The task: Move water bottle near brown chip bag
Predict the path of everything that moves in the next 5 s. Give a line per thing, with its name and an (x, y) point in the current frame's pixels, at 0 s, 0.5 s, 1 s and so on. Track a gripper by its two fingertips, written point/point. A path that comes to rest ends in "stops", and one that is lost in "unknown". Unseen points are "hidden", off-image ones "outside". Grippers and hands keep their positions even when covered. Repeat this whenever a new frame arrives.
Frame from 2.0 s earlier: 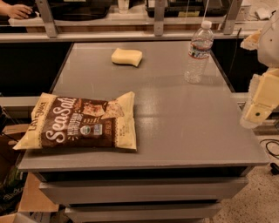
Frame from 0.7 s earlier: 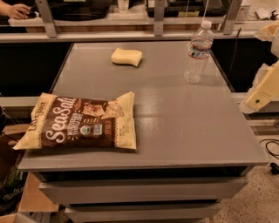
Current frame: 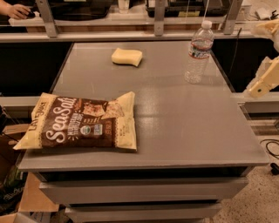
clear plastic water bottle: (199, 54) (199, 54) (199, 54) (199, 54) (199, 54) (199, 54) (199, 54) (198, 54) (195, 54) (189, 56) (182, 62)
robot gripper: (247, 95)/(252, 30) (240, 91)/(249, 30) (237, 90)/(246, 30) (231, 87)/(239, 30) (224, 84)/(233, 32) (216, 82)/(228, 33) (210, 81)/(225, 36) (200, 76)/(212, 41) (190, 68)/(199, 50) (185, 68)/(193, 50) (180, 75)/(186, 55)

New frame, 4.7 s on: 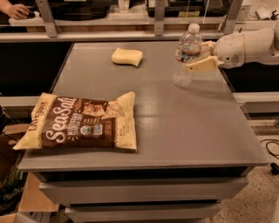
clear plastic water bottle: (187, 56) (180, 65) (173, 70) (166, 73) (158, 76) (155, 77) (153, 78) (149, 80) (143, 80) (141, 80) (144, 83)
robot gripper: (183, 68)/(191, 51) (178, 78)/(184, 57) (172, 83)/(177, 61) (166, 86)/(170, 64) (159, 90)/(162, 68) (156, 91)/(159, 68) (155, 91)/(157, 69) (151, 93)/(153, 71) (147, 94)/(146, 69) (145, 94)/(145, 68) (148, 98)/(148, 71)

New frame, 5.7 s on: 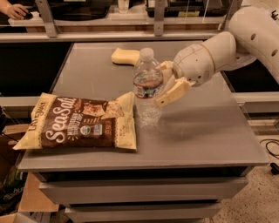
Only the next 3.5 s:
clear plastic water bottle: (149, 88) (152, 92) (151, 95) (148, 95) stops
robot gripper: (152, 104)/(153, 76) (154, 108)/(157, 81) (154, 111)/(156, 84) (151, 111)/(153, 85) (156, 116)/(150, 78) (167, 125)/(147, 70) (175, 124)/(148, 65) (178, 120)/(150, 62)

